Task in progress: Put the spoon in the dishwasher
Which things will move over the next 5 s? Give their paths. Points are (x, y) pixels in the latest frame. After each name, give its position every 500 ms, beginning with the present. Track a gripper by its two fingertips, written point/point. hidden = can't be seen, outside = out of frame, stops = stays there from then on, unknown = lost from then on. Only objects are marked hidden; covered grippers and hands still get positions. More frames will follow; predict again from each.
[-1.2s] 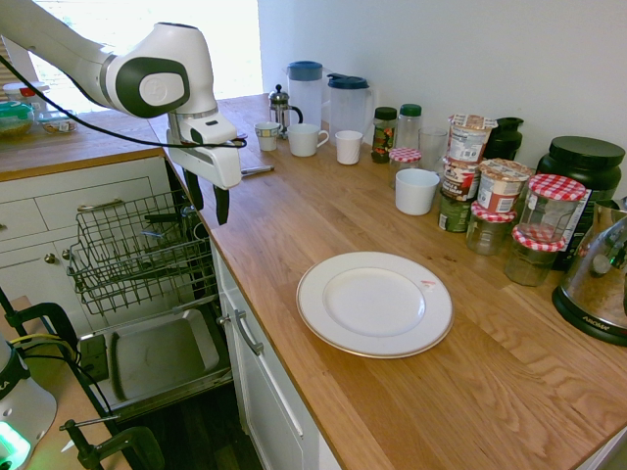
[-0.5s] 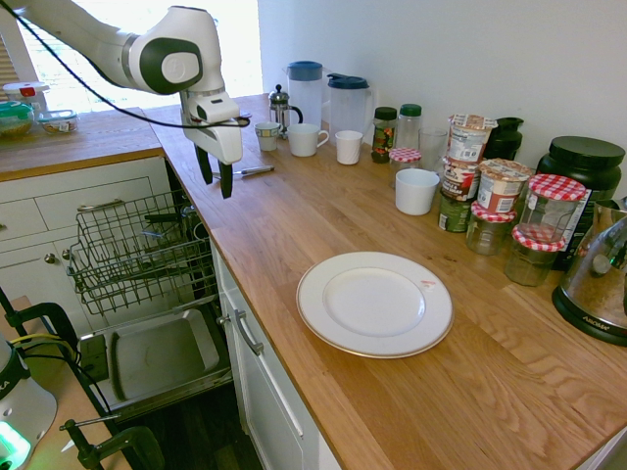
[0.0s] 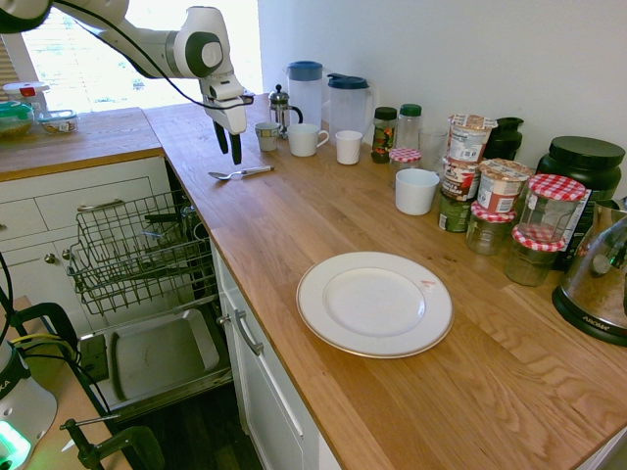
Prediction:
metal spoon: (240, 172) (240, 172) (240, 172) (240, 172) (240, 172) (240, 172) (230, 166) (186, 165) (137, 201) (127, 244) (137, 260)
gripper: (238, 162)/(227, 152) (238, 173)/(230, 163) (239, 180)/(232, 170) (240, 181)/(233, 170) (243, 180)/(237, 171) (244, 176)/(241, 172) (236, 166)/(236, 166) (186, 159)/(186, 158) (127, 209)/(127, 208) (133, 244)/(133, 243) (136, 257)/(136, 257)

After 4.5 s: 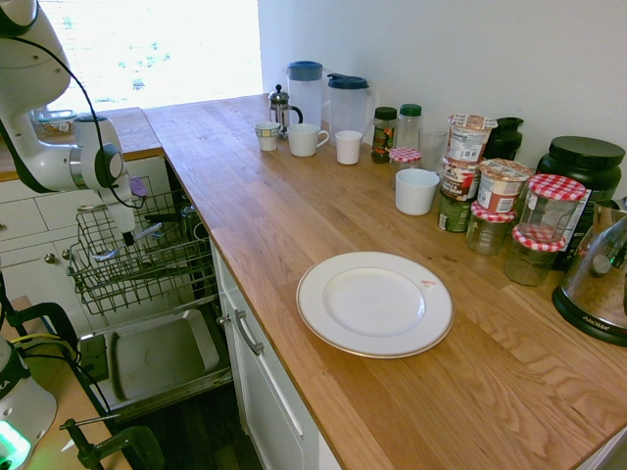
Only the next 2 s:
metal spoon: (126, 243) (136, 259) (142, 270) (141, 276) (140, 280)
gripper: (131, 243)/(131, 242) (136, 256)/(136, 256) (139, 264)/(139, 263) (140, 264)/(139, 263) (134, 262)/(132, 256)

